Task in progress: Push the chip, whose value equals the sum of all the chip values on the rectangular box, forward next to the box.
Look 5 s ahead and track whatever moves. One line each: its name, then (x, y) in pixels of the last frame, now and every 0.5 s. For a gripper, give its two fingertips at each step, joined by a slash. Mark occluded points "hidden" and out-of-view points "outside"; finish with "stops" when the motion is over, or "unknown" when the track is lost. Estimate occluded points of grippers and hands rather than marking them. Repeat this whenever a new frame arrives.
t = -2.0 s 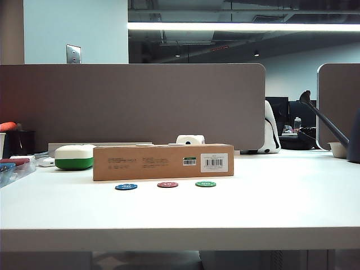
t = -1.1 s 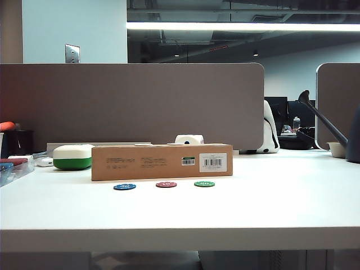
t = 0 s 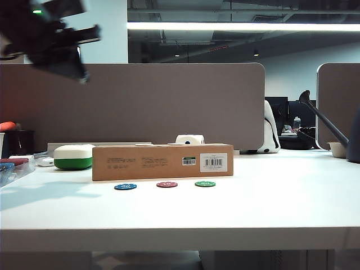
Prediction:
robot's left gripper: (90, 81)/(90, 81) (110, 95)/(110, 95) (146, 100)/(146, 100) (143, 110)/(143, 110) (149, 101)/(149, 101) stops
robot's right gripper: outside outside outside outside outside outside (254, 65)/(254, 65) (183, 145)/(183, 145) (155, 182)/(155, 182) (160, 189)/(160, 189) (159, 187)/(159, 187)

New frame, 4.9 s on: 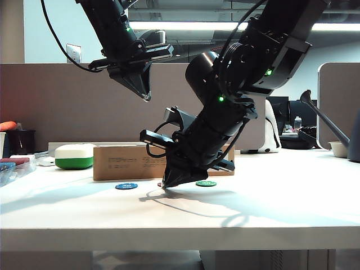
red poker chip: (168, 184) (171, 183) (172, 182) (174, 182) (178, 180) stops
robot's right gripper: (158, 188)/(158, 188) (156, 187)/(156, 187) (156, 187)/(156, 187) (162, 188)/(162, 188) (175, 185)/(175, 185) (176, 184)/(176, 184) (175, 183)/(175, 183) (174, 182)/(174, 182) (172, 180)/(172, 180) (178, 152)/(178, 152) (198, 132)/(198, 132)

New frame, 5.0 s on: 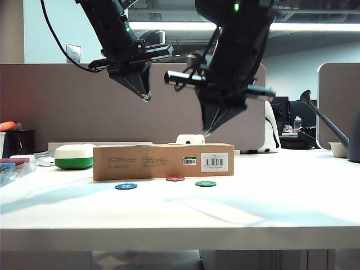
robot's left gripper: (150, 99)/(150, 99) (150, 99)/(150, 99) (150, 97)/(150, 97) (136, 26)/(136, 26) outside outside outside outside outside outside outside
robot's right gripper: (198, 131)/(198, 131) (234, 103)/(234, 103) (269, 78)/(270, 78) (281, 85)/(281, 85) stops

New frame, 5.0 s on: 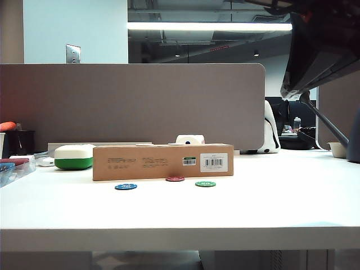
robot's right gripper: (281, 86)/(281, 86) (282, 86)/(282, 86) (282, 86)/(282, 86) (282, 86)/(282, 86) (282, 86)/(282, 86) (282, 86)/(282, 86) (283, 88)/(283, 88) (314, 63)/(314, 63) outside outside outside

